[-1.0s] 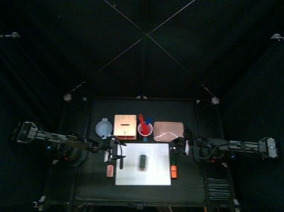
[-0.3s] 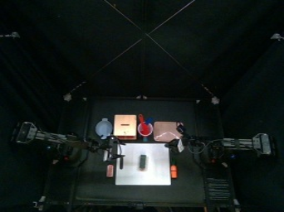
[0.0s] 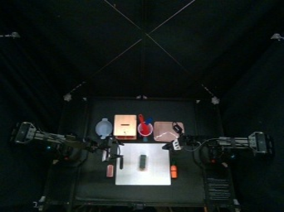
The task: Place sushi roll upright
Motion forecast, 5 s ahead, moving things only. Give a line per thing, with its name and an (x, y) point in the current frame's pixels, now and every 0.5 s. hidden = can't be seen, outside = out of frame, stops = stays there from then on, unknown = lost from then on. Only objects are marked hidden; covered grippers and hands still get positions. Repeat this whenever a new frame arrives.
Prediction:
sushi roll: (143, 162) (143, 162) (143, 162) (143, 162) (143, 162) (143, 162) (143, 160) (142, 156) (143, 154) (145, 156) (146, 157)
robot's left gripper: (120, 150) (119, 150) (118, 148) (117, 147) (117, 148) (116, 148) (116, 148) (117, 149) (117, 149) (119, 146) (119, 144)
robot's right gripper: (166, 147) (161, 150) (153, 152) (144, 154) (144, 156) (143, 157) (142, 155) (140, 152) (143, 153) (146, 158) (148, 159)

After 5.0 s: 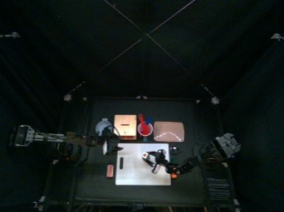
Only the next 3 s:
robot's right gripper: (148, 159) (145, 159) (146, 159) (147, 161) (151, 159) (159, 149) (162, 143)

